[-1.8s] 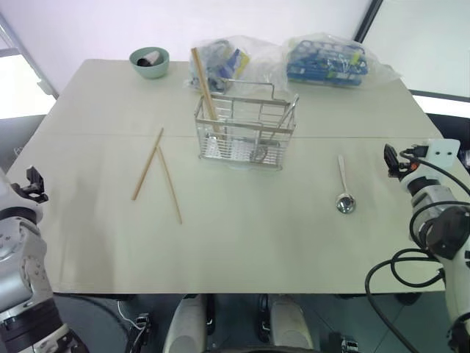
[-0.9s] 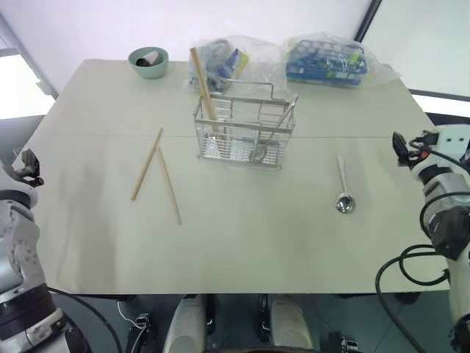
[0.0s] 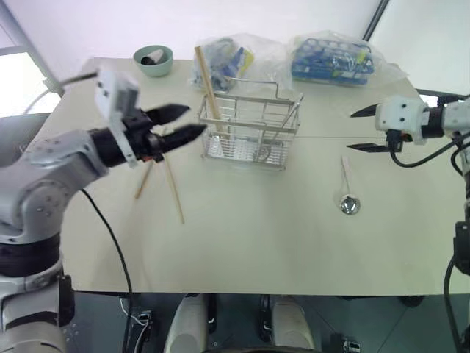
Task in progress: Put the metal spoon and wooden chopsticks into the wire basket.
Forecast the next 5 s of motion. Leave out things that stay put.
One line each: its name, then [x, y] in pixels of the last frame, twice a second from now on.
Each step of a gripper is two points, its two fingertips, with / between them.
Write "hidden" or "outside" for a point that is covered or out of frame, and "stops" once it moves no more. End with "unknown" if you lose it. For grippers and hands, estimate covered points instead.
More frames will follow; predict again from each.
metal spoon: [349, 188] [347, 187] [345, 187] [346, 187] [349, 188] [345, 187] [318, 172] [291, 115] [281, 68] [269, 68] [258, 106]
wooden chopstick: [151, 163] [150, 163] [148, 164] [149, 164] [151, 163] [145, 166] stops
wooden chopstick: [173, 184] [171, 184] [170, 185] [170, 185] [172, 185] [167, 187] stops
left gripper: [190, 108]/[207, 126] [208, 125]/[223, 145] [226, 141]/[238, 163] [237, 150]/[248, 171] [239, 146]/[250, 168] [239, 146]/[250, 168] [235, 139]/[246, 161] [228, 125]/[240, 146] [225, 118]/[238, 139] [225, 117]/[238, 138] [218, 106]/[233, 126]
right gripper: [350, 116]/[346, 146] [343, 145]/[347, 164] [335, 174]/[348, 183] [333, 183]/[349, 187] [343, 173]/[356, 182] [340, 184]/[348, 188] [312, 175]/[317, 180] [282, 113]/[284, 119] [272, 63]/[272, 68] [261, 63]/[261, 68] [266, 71]/[260, 80]

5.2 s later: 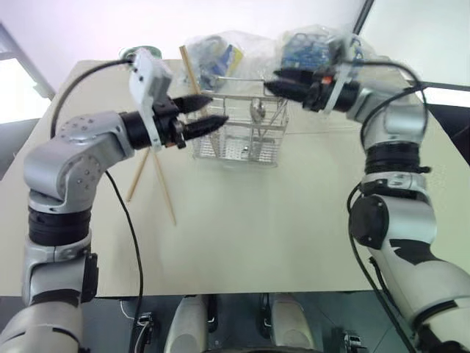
metal spoon: [256, 126] [262, 129] [262, 129] [262, 129] [262, 129] [265, 129] stops
wooden chopstick: [143, 165] [147, 163] [147, 163] [147, 163] [147, 163] [142, 128] [135, 83] [146, 29] [204, 57] [218, 91] [215, 90]
left gripper: [213, 99]/[229, 118] [149, 68]/[170, 74] [128, 116]/[134, 119] [154, 135]/[160, 137] [155, 143]/[161, 144] [142, 100]/[148, 100] [125, 45]/[132, 46] outside [190, 2]/[199, 1] [208, 10]/[226, 5] [191, 0]/[217, 0]
right gripper: [273, 72]/[263, 85] [292, 66]/[286, 79] [278, 123]/[275, 145] [280, 128]/[275, 148] [288, 128]/[281, 145] [290, 127]/[282, 144] [291, 127]/[283, 143] [294, 128]/[284, 143] [301, 133]/[291, 146] [310, 129]/[298, 142] [302, 133]/[291, 149]

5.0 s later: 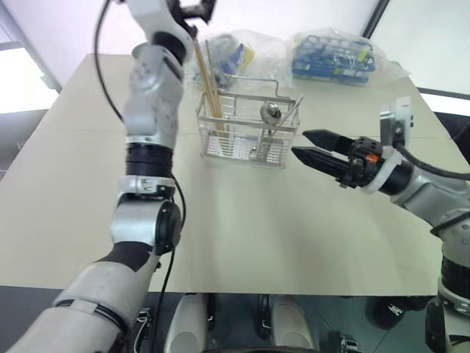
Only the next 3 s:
metal spoon: [268, 129] [272, 129] [272, 129] [269, 129] [274, 129] stops
wooden chopstick: [215, 90] [218, 90] [218, 90] [215, 90] [221, 88] stops
wooden chopstick: hidden [169, 183] [169, 183] [167, 183] [142, 114] [201, 35] [228, 50]
left gripper: [191, 0]/[217, 0] [140, 103]/[158, 101] [153, 155]/[170, 155] [159, 165]/[167, 164] [117, 82]/[124, 82] outside [225, 15]/[232, 13]
right gripper: [302, 133]/[291, 149] [292, 135]/[281, 152] [286, 135]/[276, 152] [286, 137]/[276, 153] [288, 135]/[278, 151] [289, 137]/[278, 152] [302, 138]/[289, 152]

